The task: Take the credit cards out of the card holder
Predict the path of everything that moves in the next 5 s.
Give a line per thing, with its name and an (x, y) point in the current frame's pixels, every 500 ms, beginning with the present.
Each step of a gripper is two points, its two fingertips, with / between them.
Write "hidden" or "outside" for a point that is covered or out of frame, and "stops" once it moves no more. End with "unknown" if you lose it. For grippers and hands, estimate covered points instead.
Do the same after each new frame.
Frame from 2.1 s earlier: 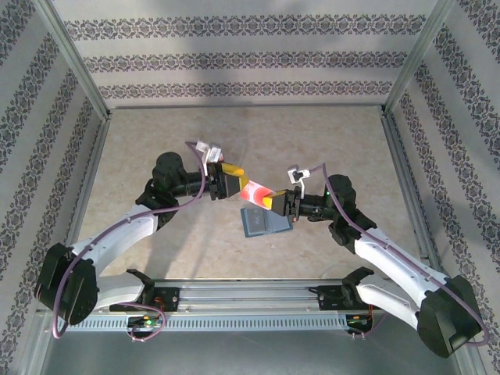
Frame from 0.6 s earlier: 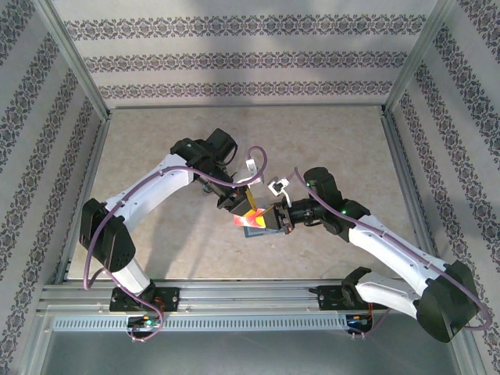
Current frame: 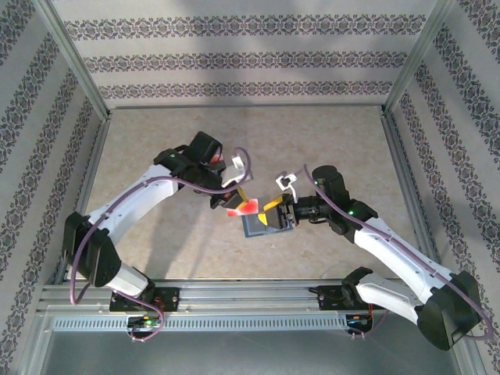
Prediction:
red and white credit card: (242, 207) (225, 174) (215, 160) (211, 159) stops
robot's left gripper: (246, 204)/(246, 204) (226, 166)/(226, 166) (217, 154)/(217, 154) (213, 157)/(213, 157) (212, 159)/(212, 159) (212, 154)/(214, 158) (200, 128)/(211, 141) (178, 152)/(203, 158) (174, 173)/(199, 172) stops
robot's right gripper: (259, 217)/(264, 210) (262, 205)/(277, 196) (273, 191)/(293, 187) (274, 190)/(294, 187) (275, 189)/(295, 186) (275, 189)/(295, 186) (268, 196)/(287, 194) (255, 210)/(272, 206) (252, 224)/(267, 219) (249, 226)/(265, 221) (252, 227)/(262, 223)

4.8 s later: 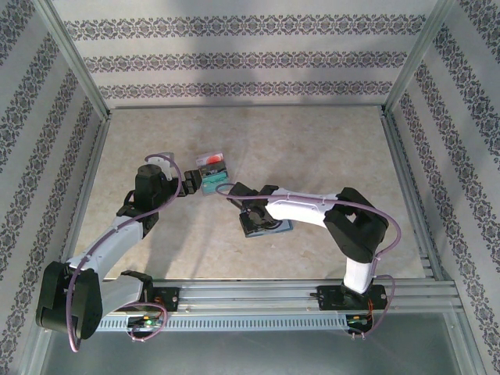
robot's left gripper: (173, 174)/(197, 172) (173, 174)/(197, 172) (179, 171)/(205, 172) (177, 173)/(204, 175) (195, 185)/(217, 190) (218, 214)/(230, 218) (230, 219)/(238, 223) (237, 224)/(241, 225) stops
robot's right gripper: (250, 227)/(264, 222) (250, 226)/(256, 224) (254, 223)/(262, 221) (272, 224)/(280, 222) (284, 220)/(292, 219) (274, 211)/(281, 212) (260, 214)/(265, 215) (258, 219)/(263, 220) (256, 219)/(261, 220) stops

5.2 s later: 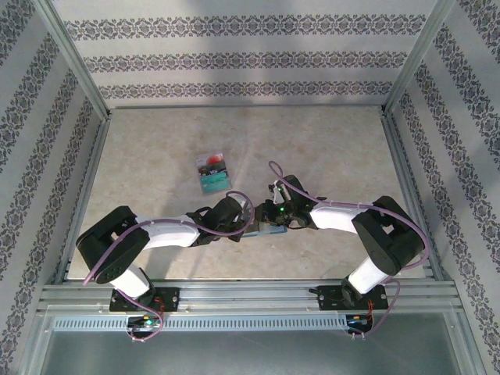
black VIP credit card: (252, 220) (253, 219) (254, 218) (257, 217) (261, 215) (265, 215) (265, 211) (262, 206) (260, 202) (256, 197) (254, 188)
robot's left gripper: (240, 225)/(242, 226) (240, 225)/(242, 226) (240, 225)/(242, 226) (240, 225)/(242, 226) (239, 225)/(242, 226) (236, 217)/(243, 220) (231, 197)/(248, 202) (241, 191)/(256, 198) (247, 196)/(257, 200) (251, 195)/(255, 196) (253, 189)/(253, 189)
robot's right gripper: (254, 217)/(258, 218) (254, 217)/(257, 218) (257, 214)/(259, 215) (260, 213)/(261, 214) (265, 213)/(265, 213) (271, 211)/(271, 212) (273, 208)/(273, 208) (268, 204)/(268, 204) (265, 199)/(265, 199) (263, 194)/(263, 194) (260, 190)/(263, 192)

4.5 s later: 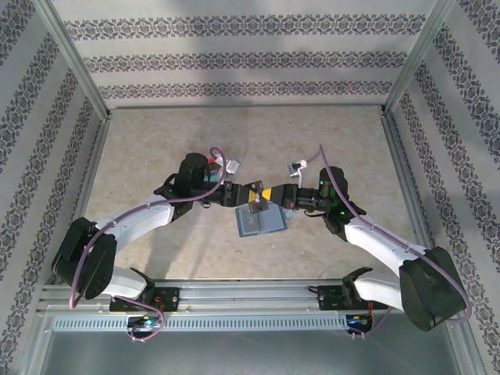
black VIP credit card: (256, 197) (254, 188) (252, 179) (251, 177) (251, 177) (252, 186) (249, 197) (245, 208) (241, 212) (238, 204) (230, 181)
robot's left gripper: (251, 195)/(255, 197) (253, 189)/(253, 189) (250, 178)/(250, 178) (249, 176)/(249, 176) (247, 177)/(249, 176) (224, 149)/(237, 160) (237, 171)/(241, 187) (240, 192)/(241, 205) (241, 205)/(241, 207) (240, 207)/(240, 207) (226, 180)/(226, 180)
robot's right gripper: (263, 194)/(263, 194) (260, 190)/(263, 192) (257, 194)/(261, 194) (255, 187)/(257, 187) (256, 186)/(256, 186) (259, 195)/(259, 195) (251, 208)/(251, 208) (250, 215)/(250, 215) (250, 218)/(251, 218) (251, 215)/(257, 208) (262, 201)/(274, 191)

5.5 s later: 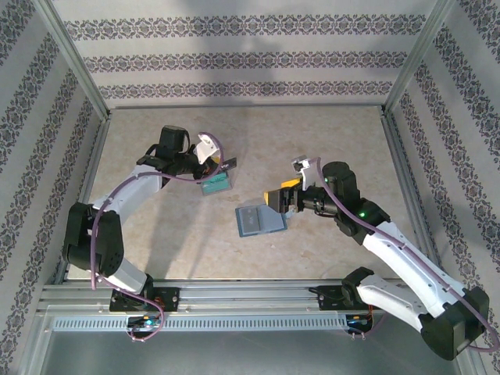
black VIP credit card: (224, 166) (216, 164) (214, 165) stops
robot's left gripper: (221, 165)/(221, 165) (212, 164)/(212, 164) (211, 165)/(211, 165) (211, 165)/(211, 165) (211, 164)/(211, 164) (211, 162)/(211, 162) (210, 167)/(211, 168) (207, 155)/(211, 163) (203, 153)/(222, 170) (188, 158)/(212, 169) (181, 166)/(206, 172)
robot's right gripper: (265, 194)/(281, 187) (269, 192)/(285, 185) (270, 191)/(286, 185) (270, 191)/(288, 184) (277, 189)/(297, 182) (275, 189)/(295, 183) (275, 189)/(295, 183) (271, 193)/(290, 189) (261, 207)/(281, 201) (254, 215)/(271, 209) (246, 219)/(261, 213)

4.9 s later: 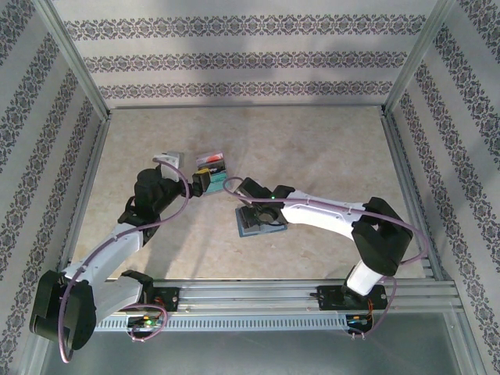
robot's left gripper: (182, 163)/(207, 170) (177, 164)/(202, 168) (175, 167)/(200, 169) (176, 168)/(201, 169) (180, 168)/(204, 171) (180, 169)/(204, 172) (180, 167)/(205, 170) (187, 172)/(212, 179) (212, 194)/(231, 203) (230, 219)/(238, 224) (239, 224)/(242, 226)
robot's right gripper: (247, 218)/(263, 212) (243, 225)/(260, 219) (243, 228)/(259, 221) (243, 226)/(253, 223) (244, 226)/(255, 222) (245, 224)/(254, 222) (248, 222)/(258, 219) (262, 217)/(272, 215) (281, 217)/(289, 217) (283, 206)/(292, 207) (266, 208)/(272, 210)

